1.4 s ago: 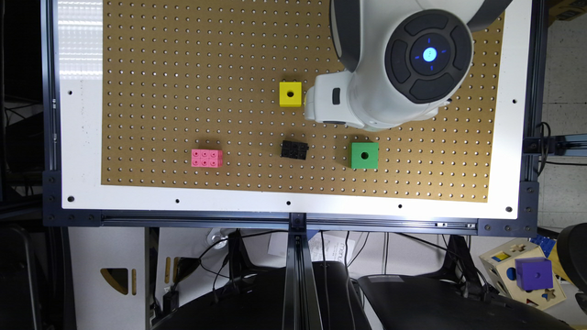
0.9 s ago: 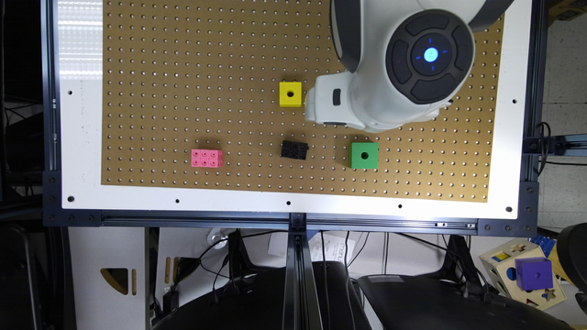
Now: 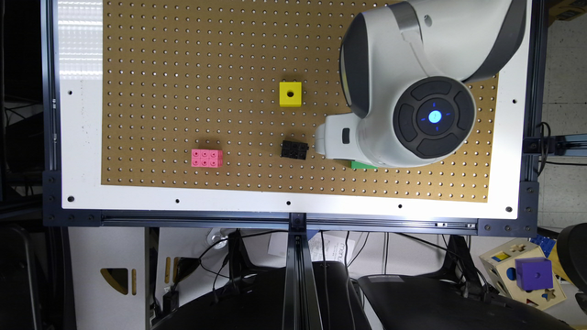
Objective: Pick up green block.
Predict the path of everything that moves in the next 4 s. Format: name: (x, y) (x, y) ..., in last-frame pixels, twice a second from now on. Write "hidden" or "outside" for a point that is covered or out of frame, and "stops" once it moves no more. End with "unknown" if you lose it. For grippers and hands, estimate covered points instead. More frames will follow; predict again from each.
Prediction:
gripper: (362, 146) (378, 154) (374, 153) (369, 154) (369, 157) (368, 161) stops

